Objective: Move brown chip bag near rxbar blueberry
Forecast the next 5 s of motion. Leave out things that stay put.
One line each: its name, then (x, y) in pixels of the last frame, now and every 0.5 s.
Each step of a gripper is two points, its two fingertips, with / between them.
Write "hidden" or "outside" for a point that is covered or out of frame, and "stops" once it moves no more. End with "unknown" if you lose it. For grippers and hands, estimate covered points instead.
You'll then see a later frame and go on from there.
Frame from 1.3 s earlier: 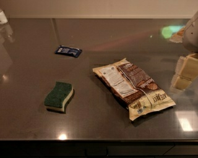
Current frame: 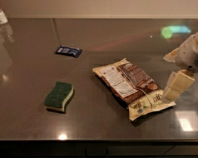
brown chip bag: (133, 87) (133, 87) (133, 87) (133, 87) (133, 87) (133, 87) (131, 85) (130, 82) (127, 77) (120, 71) (113, 65)
robot gripper: (165, 102)/(164, 58) (162, 106)/(162, 64) (160, 110)/(160, 69) (158, 114)/(158, 73) (155, 114)/(156, 77) (152, 108)/(152, 85) (149, 100)/(150, 91) (149, 94)/(150, 85) (146, 85)/(147, 77) (138, 79)/(139, 71) (131, 72)/(131, 65)

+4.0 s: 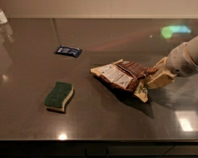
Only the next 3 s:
brown chip bag: (127, 77) (120, 71) (113, 65) (107, 61) (101, 59) (98, 57) (95, 55)
robot gripper: (146, 85)/(147, 77) (138, 79)/(139, 71) (131, 72)/(131, 65) (124, 67)/(124, 60) (118, 65)/(118, 58) (115, 62)/(115, 55) (112, 59)/(112, 52)

